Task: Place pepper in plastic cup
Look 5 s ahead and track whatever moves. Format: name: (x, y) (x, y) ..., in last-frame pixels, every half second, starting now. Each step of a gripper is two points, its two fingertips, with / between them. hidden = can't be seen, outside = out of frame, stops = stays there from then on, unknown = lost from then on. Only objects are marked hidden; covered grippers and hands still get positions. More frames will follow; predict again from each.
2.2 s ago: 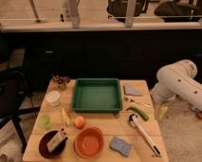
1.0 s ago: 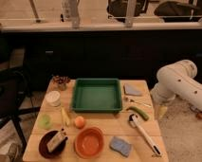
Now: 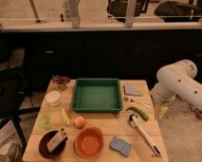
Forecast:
green pepper: (139, 113) (139, 113) (139, 113) (139, 113) (139, 113) (139, 113) (139, 113) (139, 113) (140, 113) (142, 113) (144, 108)
robot's right gripper: (157, 118)/(150, 95) (155, 115)/(151, 93) (150, 113)/(149, 93) (148, 117)/(147, 98) (146, 119)/(143, 100) (144, 119)/(139, 101) (143, 121)/(141, 103) (141, 122)/(138, 104) (140, 119)/(137, 109) (138, 114)/(138, 112) (141, 108)/(141, 107)

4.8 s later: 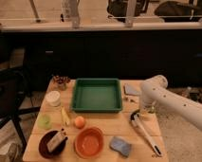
green pepper: (143, 111) (146, 104) (139, 103) (132, 102) (127, 101) (125, 101) (117, 100) (93, 100) (76, 102) (71, 105) (68, 106)
white dish brush: (145, 133) (146, 136) (145, 137) (145, 138) stops
robot's right gripper: (140, 111)/(140, 110) (143, 105)/(143, 104) (140, 102)/(140, 100) (130, 100)/(130, 99) (125, 102)/(125, 100) (125, 102)/(125, 100) (117, 100)/(116, 98) (92, 99)/(92, 97) (73, 102)/(72, 101) (66, 106)/(66, 104) (66, 106)/(66, 104)

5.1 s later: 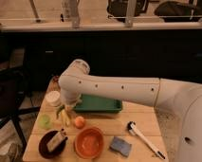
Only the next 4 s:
green pepper: (68, 106) (56, 107) (44, 110) (42, 112) (42, 114) (43, 116) (44, 116) stops
robot's right gripper: (66, 106)/(65, 105) (52, 108)/(51, 107) (40, 112)/(39, 111) (38, 114)/(37, 113) (38, 117)/(37, 116) (39, 118)/(38, 118) (41, 118)/(40, 118) (46, 121)/(35, 115) (49, 123)/(31, 113)

